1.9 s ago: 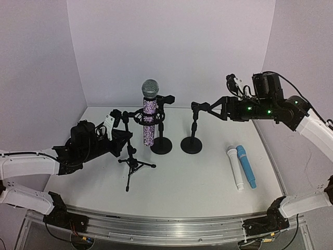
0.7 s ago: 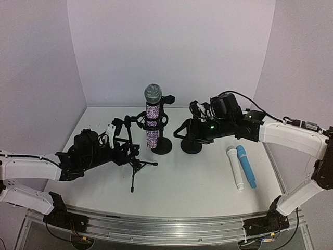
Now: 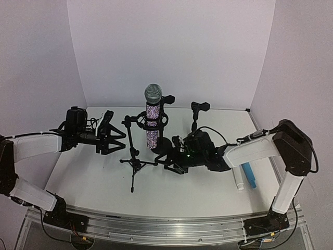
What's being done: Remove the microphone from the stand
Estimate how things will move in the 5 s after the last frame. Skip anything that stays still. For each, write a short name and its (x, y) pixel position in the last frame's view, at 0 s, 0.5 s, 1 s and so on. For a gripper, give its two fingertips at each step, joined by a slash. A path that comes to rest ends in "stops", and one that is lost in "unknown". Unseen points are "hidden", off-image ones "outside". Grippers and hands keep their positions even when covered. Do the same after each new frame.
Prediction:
purple glitter microphone: (152, 118) (152, 118) (152, 117) (154, 114) (154, 112) (156, 112) (157, 113) (158, 113) (159, 113) (158, 118) (156, 123)
black tripod stand with shock mount: (140, 142) (140, 142) (141, 142) (142, 141) (143, 140) (144, 140) (146, 141) (146, 141) (147, 141) (147, 143) (146, 145)
robot's left gripper: (125, 136)/(125, 146) (130, 136)/(127, 146) (133, 135)/(133, 136) (134, 135)/(134, 137) (136, 135)/(136, 136) (137, 135)/(137, 136) (137, 135)/(138, 136) (138, 135)/(138, 136) stops
robot's right gripper: (156, 160)/(165, 166) (141, 157)/(147, 164) (141, 155)/(147, 162) (141, 153)/(147, 161) (143, 151)/(148, 160) (140, 147)/(143, 153) (141, 147)/(143, 152) (142, 149)/(143, 152) (143, 150)/(144, 152) (144, 153)/(146, 151) (144, 155)/(146, 151)

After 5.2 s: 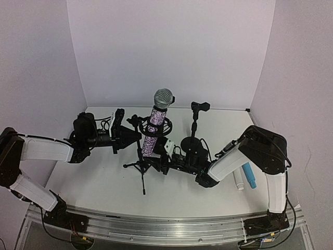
purple glitter microphone: (156, 124) (157, 122) (157, 119) (157, 118) (156, 118) (154, 119) (147, 126) (149, 125) stops
robot's right gripper: (144, 158)/(149, 149) (151, 158)/(158, 156) (146, 146)/(148, 154) (142, 145)/(143, 150) (143, 147)/(143, 148) (142, 149)/(143, 147) (141, 150)/(142, 147) (146, 155)/(155, 143) (143, 142)/(148, 147) (141, 143)/(143, 147) (141, 147)/(143, 150)

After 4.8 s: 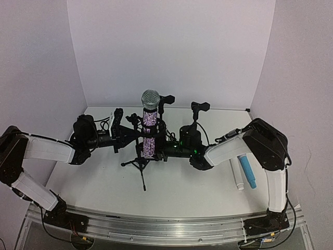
purple glitter microphone: (150, 126) (150, 126) (150, 126) (149, 129) (150, 140) (150, 143) (150, 143) (150, 143) (150, 143) (150, 144) (149, 147)
black tripod stand with shock mount: (144, 144) (144, 144) (144, 144) (144, 146) (143, 155) (144, 156) (144, 156) (144, 156) (144, 156) (143, 157) (142, 159)
robot's left gripper: (139, 133)/(139, 134) (139, 133)/(139, 134) (139, 133)/(140, 135) (139, 135)/(139, 136) (139, 146)/(139, 147) (138, 151)/(140, 157) (132, 144)/(133, 154) (134, 114)/(127, 134) (141, 121)/(131, 139) (140, 128)/(133, 139) (138, 131)/(133, 138)
robot's right gripper: (141, 145)/(143, 149) (142, 148)/(143, 149) (142, 150)/(144, 148) (146, 158)/(151, 147) (153, 161)/(159, 150) (155, 163)/(162, 153) (156, 159)/(163, 149) (157, 161)/(164, 151) stops

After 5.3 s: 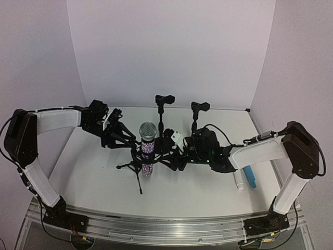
purple glitter microphone: (148, 151) (148, 154) (150, 151) (151, 149) (151, 148) (151, 142) (153, 121) (194, 114) (267, 145) (268, 161) (260, 163)
robot's right gripper: (159, 159)/(166, 149) (164, 150)/(173, 140) (161, 139)/(176, 126) (147, 142)/(159, 129) (146, 139)/(152, 132) (145, 135)/(150, 129) (142, 111)/(148, 105) (182, 75)/(191, 72) (263, 133)/(271, 132) (256, 149)/(262, 149) (253, 154)/(259, 154)

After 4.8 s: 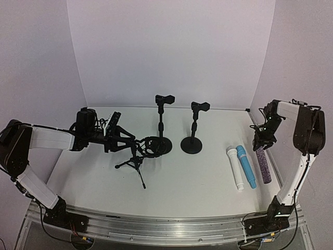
black tripod stand with shock mount: (142, 156) (142, 156) (142, 156) (142, 156) (142, 156) (134, 146) (128, 132) stops
robot's left gripper: (134, 138)/(133, 144) (134, 138)/(133, 144) (134, 138)/(133, 144) (134, 138)/(133, 144) (134, 138)/(133, 144) (127, 131)/(127, 137) (120, 117)/(121, 122) (119, 113)/(120, 117) (118, 114)/(120, 122) (107, 105)/(112, 119) (83, 120)/(97, 123)
robot's right gripper: (255, 150)/(261, 150) (252, 155)/(258, 156) (251, 155)/(257, 156) (250, 155)/(258, 156) (252, 148)/(260, 149) (255, 132)/(264, 134) (254, 121)/(264, 122) (255, 119)/(264, 120) (253, 119)/(263, 120) (254, 118)/(263, 119) (253, 137)/(262, 139)

